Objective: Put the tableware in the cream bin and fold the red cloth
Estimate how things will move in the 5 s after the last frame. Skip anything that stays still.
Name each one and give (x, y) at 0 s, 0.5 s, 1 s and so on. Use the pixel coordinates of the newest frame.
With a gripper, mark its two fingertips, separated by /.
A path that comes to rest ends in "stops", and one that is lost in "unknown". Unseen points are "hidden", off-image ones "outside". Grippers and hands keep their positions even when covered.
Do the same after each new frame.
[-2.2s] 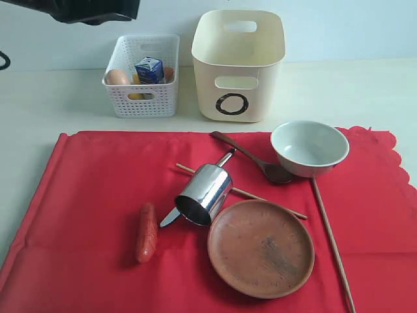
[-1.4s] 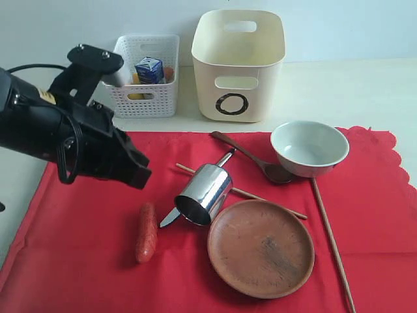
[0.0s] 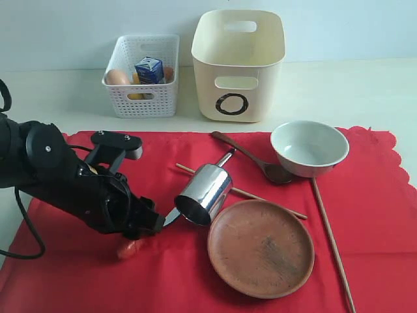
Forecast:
red sausage: (139, 231) (132, 170) (125, 110) (118, 49) (132, 52) (128, 49) (155, 64) (160, 67) hidden hidden hidden
robot's left gripper: (126, 220)/(158, 232) (131, 222)/(149, 230) (147, 148)/(165, 157) (120, 39)/(141, 46) (132, 51)/(150, 55) (126, 43)/(144, 44) (115, 45)/(157, 44) (117, 47)/(159, 49) (120, 40)/(164, 47) (195, 73)/(237, 91) (250, 93)/(295, 118)

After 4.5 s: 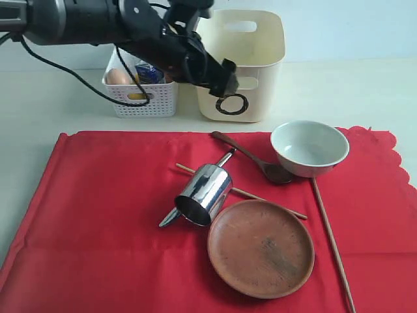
white bowl: (309, 149) (309, 149) (309, 149) (311, 171) (314, 186) (315, 187) (315, 187) (312, 182) (319, 148) (285, 68) (254, 25)
wooden spoon: (256, 159) (256, 159) (256, 159) (246, 161) (240, 162) stops
robot's left gripper: (195, 73)/(237, 91) (250, 93)/(295, 118) (263, 126)/(305, 155) (281, 142)/(290, 148) (285, 147)/(285, 147) (291, 130)/(291, 131) (273, 150)/(302, 168) (280, 168)/(289, 174) (294, 136)/(297, 138) (254, 10)/(258, 10) (227, 18)/(231, 18)

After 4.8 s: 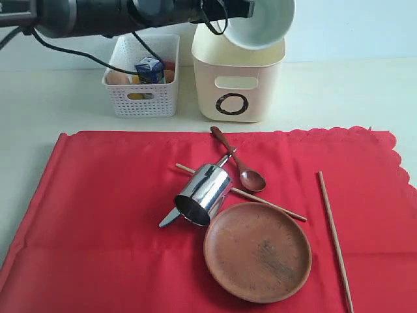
white bowl: (258, 14) (251, 39) (242, 70) (240, 76) stops
wooden spoon: (240, 162) (240, 162) (240, 162) (240, 162) (240, 162) (240, 162) (240, 162) (240, 162) (239, 162) (236, 157) (239, 124)
steel cup: (204, 194) (204, 194) (204, 194) (204, 194) (204, 194) (204, 194) (204, 194) (204, 194) (203, 194) (199, 196) (188, 198)
wooden chopstick: (241, 192) (241, 192) (241, 192) (241, 192) (241, 192) (241, 192) (241, 192) (241, 192) (241, 192) (238, 196) (235, 198)
robot's left gripper: outside (223, 21)/(230, 22) (212, 22)/(239, 28) (218, 21)/(244, 26) (230, 29)/(230, 29) (207, 120)/(207, 120) (213, 139)/(237, 153) (218, 141)/(245, 150) (225, 145)/(252, 153) (239, 156)/(244, 158) (249, 133)/(253, 133)

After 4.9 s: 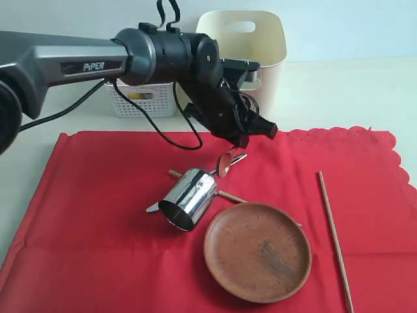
wooden spoon: (237, 147) (236, 61) (222, 34) hidden hidden hidden hidden hidden hidden hidden hidden
brown plate: (257, 252) (257, 252) (257, 252) (257, 252) (257, 252) (257, 252) (257, 253) (257, 254) (258, 257) (260, 271) (260, 275)
steel cup: (188, 198) (188, 198) (188, 198) (188, 198) (188, 198) (188, 198) (184, 197) (176, 192) (168, 188) stops
robot's left gripper: (245, 146)/(248, 147) (242, 17)/(245, 17) (214, 13)/(234, 14) outside (157, 21)/(157, 21) (133, 130)/(133, 131) (198, 174)/(212, 202) (222, 209)/(241, 248) (224, 222)/(244, 259) (238, 236)/(242, 242) (234, 239)/(238, 243)

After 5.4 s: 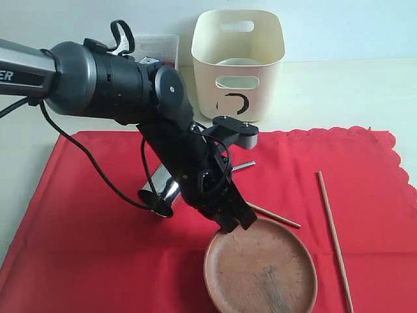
brown plate: (261, 272) (261, 262) (268, 234) (283, 178) (298, 123) (257, 37) (239, 64) stops
robot's left gripper: (234, 228)/(237, 231) (235, 218)/(238, 220) (234, 185)/(237, 187) (243, 135)/(246, 135) (252, 83)/(256, 84) (222, 15)/(226, 14) (210, 13)/(217, 12) (196, 23)/(233, 21) (185, 7)/(185, 7) (188, 92)/(188, 92) (134, 170)/(134, 170)

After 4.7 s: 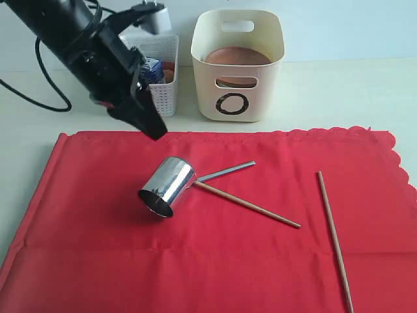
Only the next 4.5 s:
steel cup: (167, 187) (167, 187) (167, 187) (168, 187) (174, 184) (179, 179) (176, 165) (182, 111) (197, 50) (208, 10)
robot's left gripper: (165, 134)/(165, 134) (138, 165)/(139, 165) (116, 179)/(154, 211) (123, 177)/(155, 216) (147, 168)/(173, 203) (162, 176)/(166, 181) (154, 162)/(158, 164) (160, 105)/(164, 106) (176, 45)/(180, 46) (187, 1)/(191, 1)

